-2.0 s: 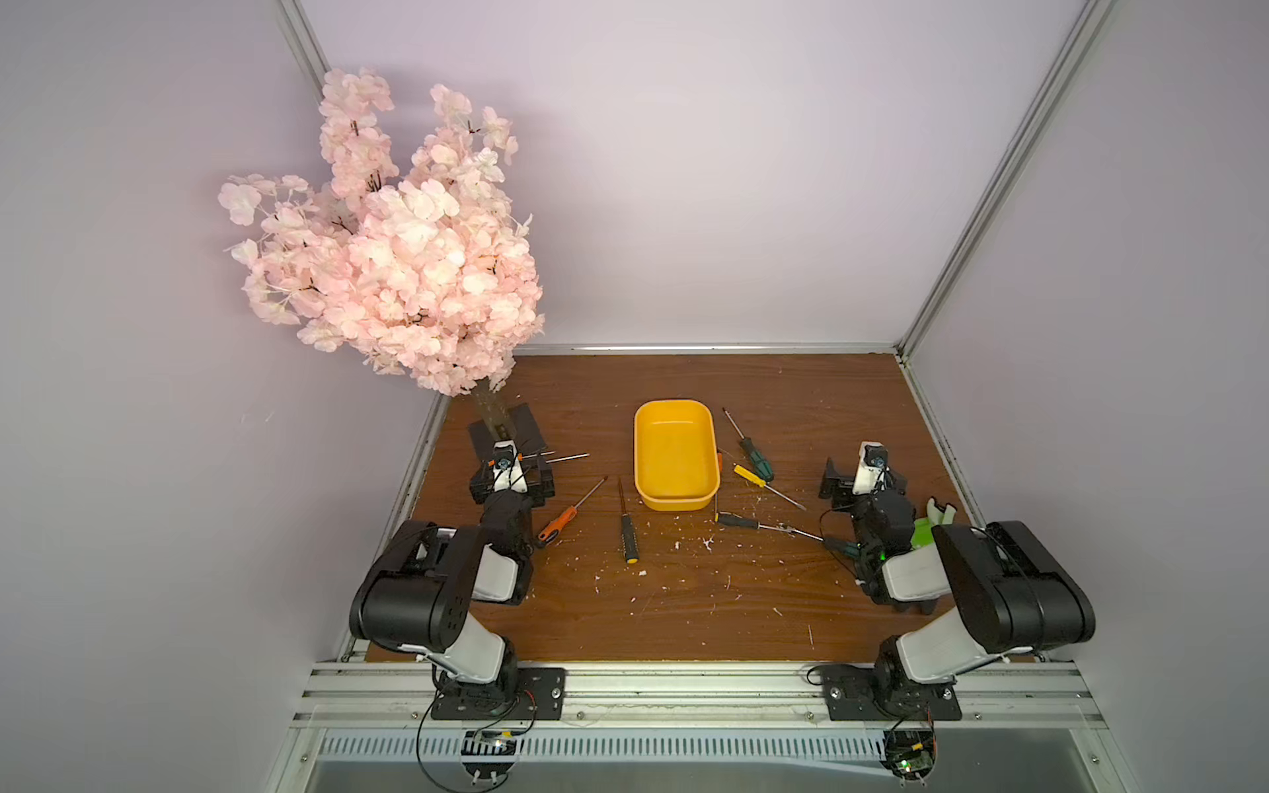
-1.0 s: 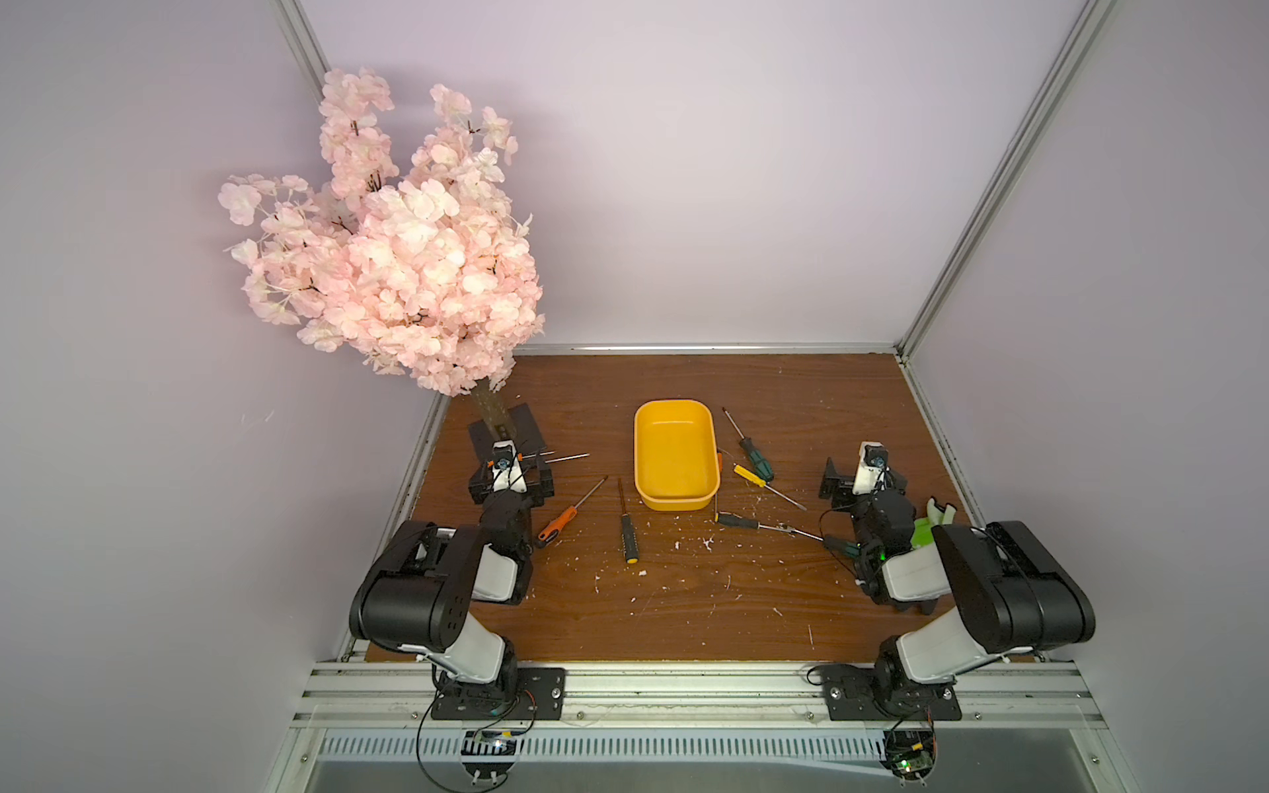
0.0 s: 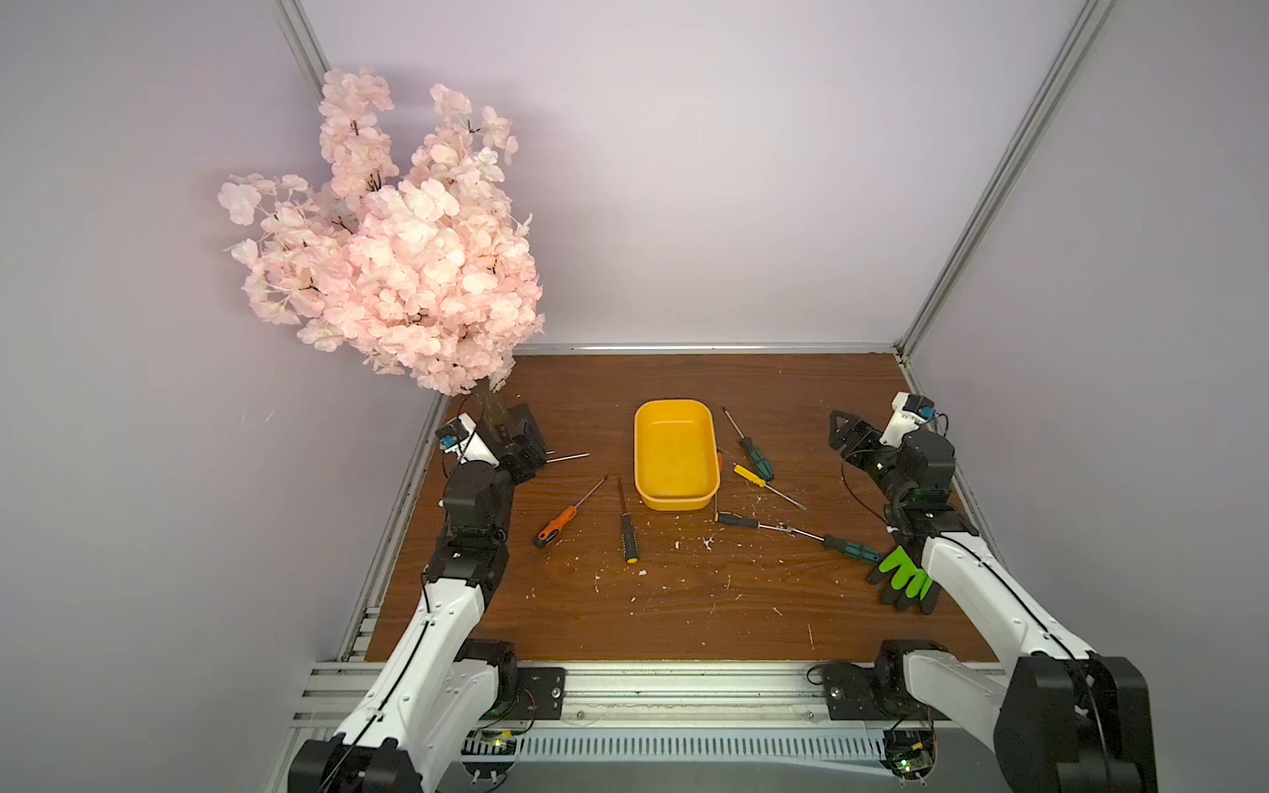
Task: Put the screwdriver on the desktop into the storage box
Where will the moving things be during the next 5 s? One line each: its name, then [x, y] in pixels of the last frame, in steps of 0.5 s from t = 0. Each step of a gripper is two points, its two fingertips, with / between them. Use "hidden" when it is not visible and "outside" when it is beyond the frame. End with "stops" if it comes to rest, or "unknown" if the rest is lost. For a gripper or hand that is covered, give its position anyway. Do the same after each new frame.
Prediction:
green-handled screwdriver: [749, 448] [749, 448] [749, 448] [749, 448] [749, 448] [749, 447] [747, 438] [726, 417] [669, 428] [663, 438] [658, 452]
left gripper: [502, 420]/[527, 440] [583, 466]/[601, 462] [641, 464]/[657, 464] [659, 466]/[675, 468] [661, 468]/[679, 470] [655, 470]/[673, 472] [648, 471]/[667, 472] [634, 467]/[652, 467] [614, 471]/[631, 471] [609, 477]/[627, 477] [604, 481]/[622, 481]
right gripper: [833, 412]/[857, 418] [807, 440]/[827, 434] [767, 440]/[782, 426] [744, 440]/[759, 424] [743, 441]/[759, 433] [742, 449]/[759, 444] [743, 439]/[753, 436] [720, 419]/[732, 415] [663, 430]/[675, 426] [657, 439]/[669, 435] [652, 452]/[663, 448]

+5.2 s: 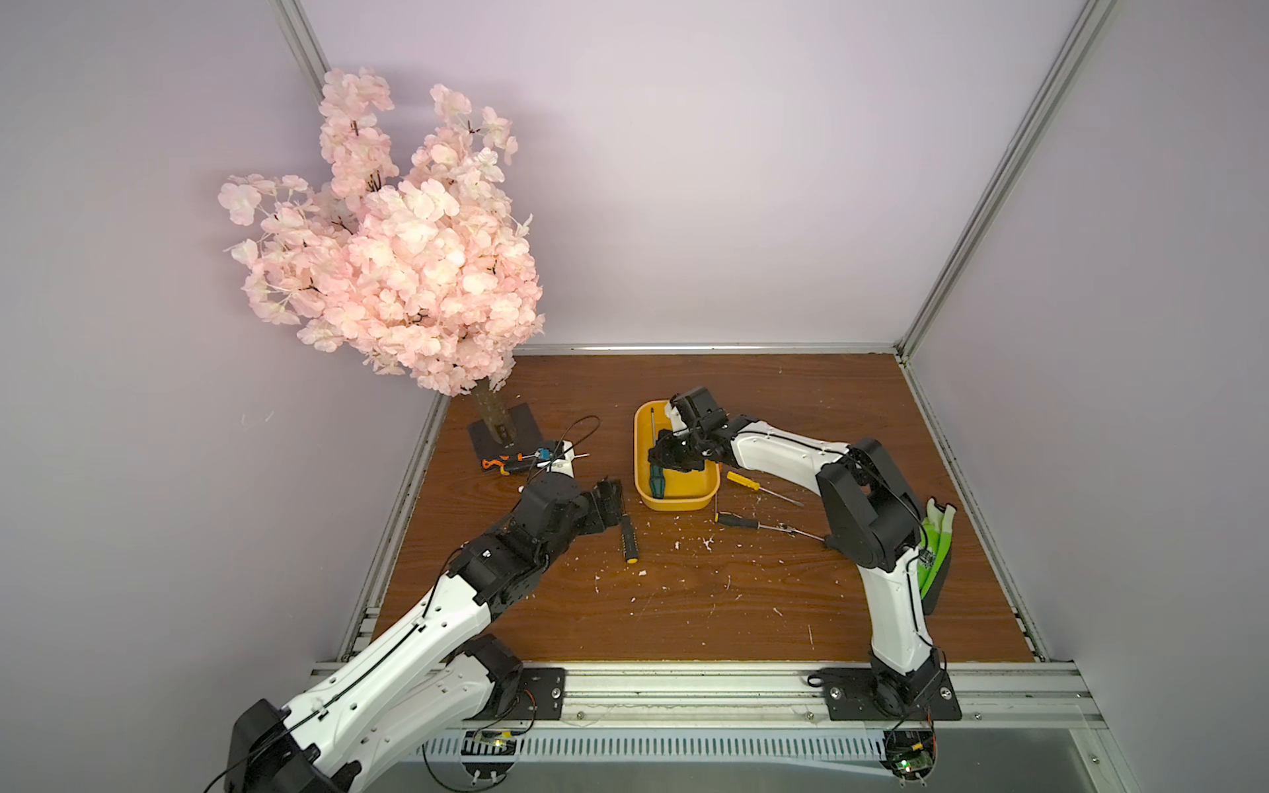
left gripper: [603, 482]/[621, 482] [604, 483]/[621, 483] [609, 481]/[627, 481] [626, 469]/[642, 468] [654, 457]/[668, 457] [671, 457]/[687, 459] [667, 460]/[683, 462] [664, 462]/[680, 464] stops
right gripper: [650, 458]/[660, 454] [644, 460]/[656, 455] [642, 447]/[657, 437] [670, 432]/[684, 419] [726, 442]/[740, 428] [755, 464]/[768, 450] [757, 481]/[768, 465] [755, 487]/[764, 472] [750, 491]/[760, 481] [748, 489]/[757, 483] [735, 476]/[744, 469]

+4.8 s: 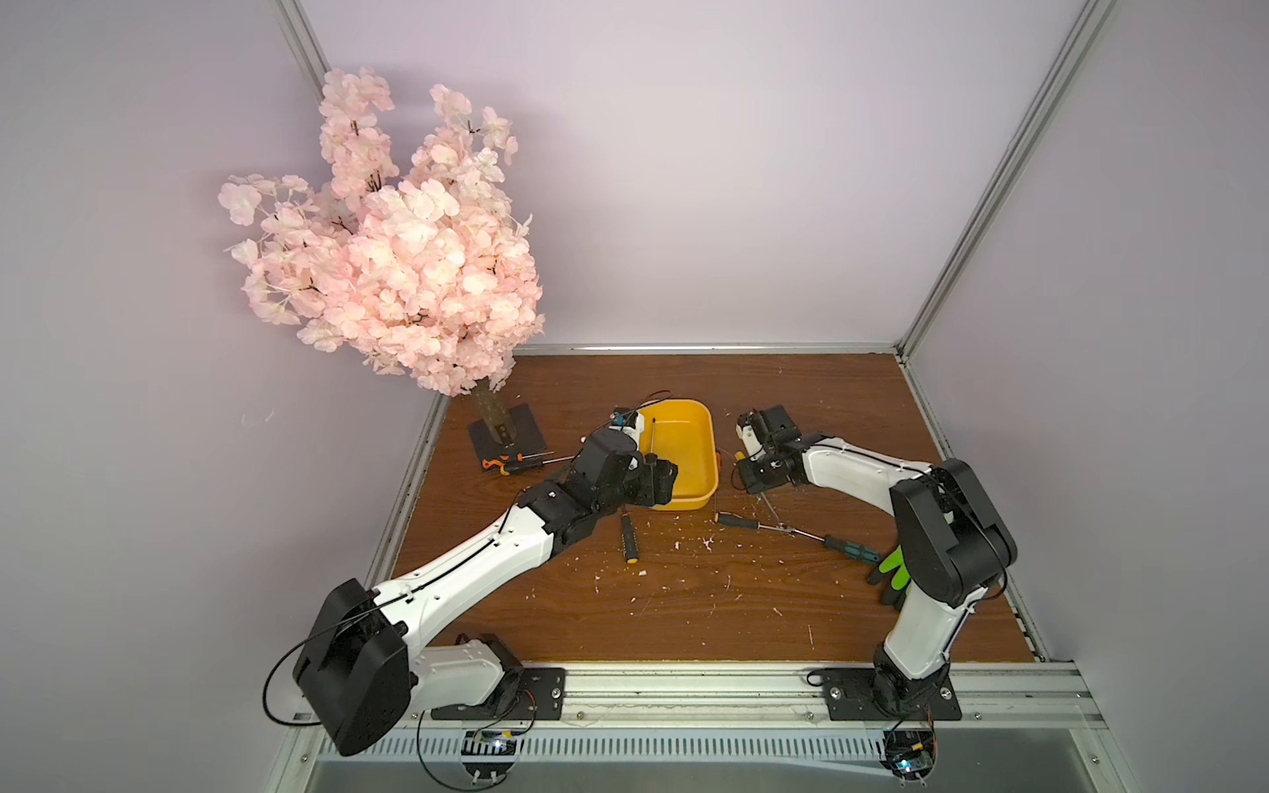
yellow-handled screwdriver: [754, 482] [728, 456] [720, 472] [706, 486] [697, 494] [691, 495] [690, 496] [690, 496] [685, 477] [667, 448] [654, 432]
left gripper: [660, 462]/[676, 466] [652, 450]/[670, 456] [638, 482]/[648, 492] [650, 482]/[660, 492] [658, 486]/[670, 498] [657, 489]/[667, 501] [658, 491]/[665, 500] [660, 492]/[666, 498] [665, 476]/[673, 483] [653, 456]/[663, 461] [647, 448]/[659, 448]
right gripper: [748, 486]/[757, 480] [716, 462]/[724, 454] [724, 476]/[730, 466] [714, 494]/[718, 482] [714, 502]/[716, 490] [712, 502]/[714, 490] [712, 505]/[714, 487] [713, 509]/[715, 479] [717, 497]/[722, 462] [714, 428]/[731, 420] [698, 421]/[711, 412]

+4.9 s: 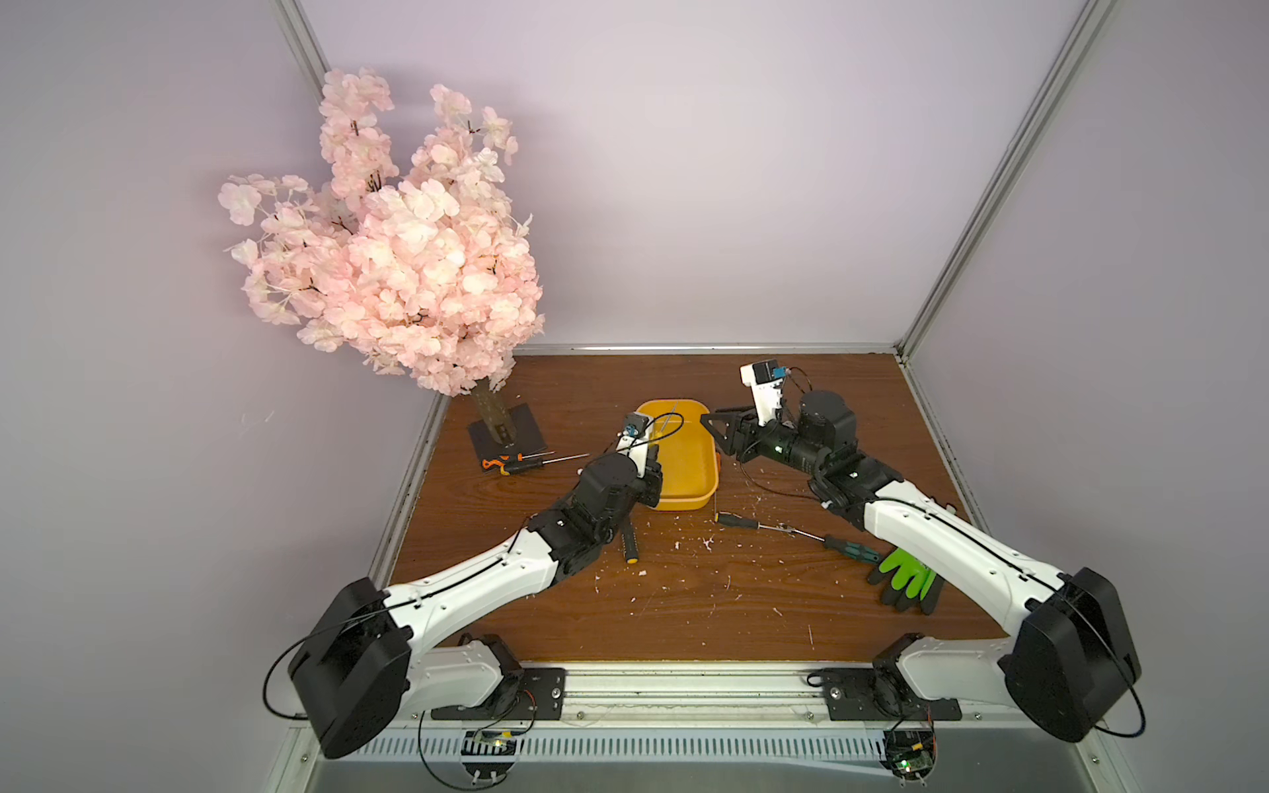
yellow-handled screwdriver: [652, 432] [660, 430] [666, 425] [666, 413] [664, 419] [665, 447] [667, 459] stops
left gripper: [646, 448]/[658, 448] [648, 446]/[660, 446] [651, 443]/[666, 445] [629, 458]/[652, 457] [597, 475]/[627, 472] [591, 478]/[619, 478] [593, 480]/[620, 480] [601, 483]/[629, 481] [615, 495]/[642, 494] [619, 532]/[646, 536] [622, 548]/[643, 551]
right gripper: [700, 420]/[714, 410] [688, 424]/[700, 416] [673, 412]/[685, 404] [664, 398]/[675, 392] [661, 405]/[671, 401] [658, 432]/[668, 428] [657, 436]/[669, 431] [660, 416]/[673, 407] [697, 427]/[711, 415] [722, 438]/[736, 428] [730, 439]/[744, 429]

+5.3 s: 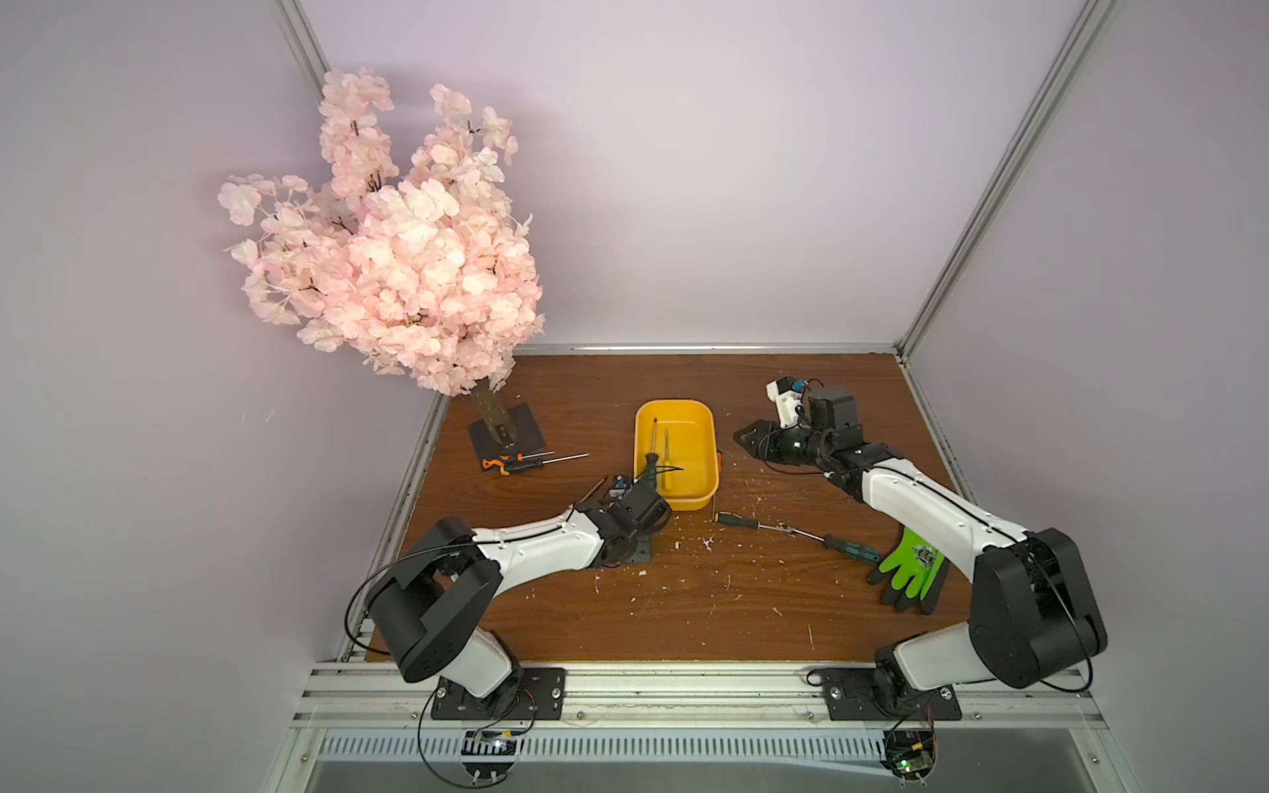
black screwdriver with yellow cap: hidden hidden hidden hidden hidden [689, 437] [687, 450] [685, 459] stops
left gripper: [625, 553]/[640, 555] [627, 549]/[638, 551] [644, 516]/[656, 518] [665, 486]/[677, 488] [678, 467]/[690, 469] [683, 464]/[694, 464] [681, 474]/[692, 474] [677, 481]/[691, 481] [673, 477]/[692, 477] [669, 468]/[689, 468] [656, 469]/[676, 469]

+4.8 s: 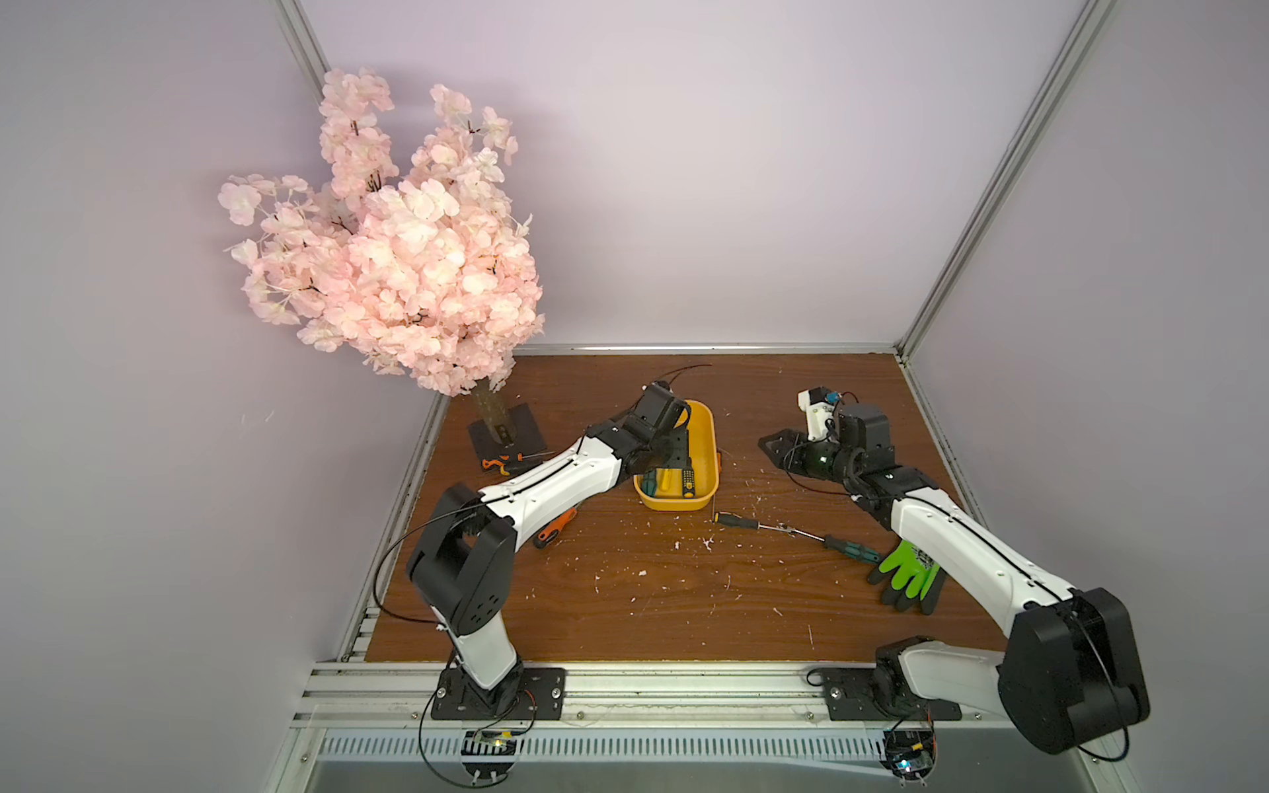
left gripper: [666, 462]/[686, 462] [644, 478]/[664, 478] [595, 500]/[615, 502] [569, 517]/[591, 517] [559, 523]/[581, 525] [555, 543]/[581, 537] [567, 547]/[581, 543] [573, 547]/[585, 545] [591, 531]/[603, 529] [619, 505]/[631, 503] [644, 480]/[656, 478]

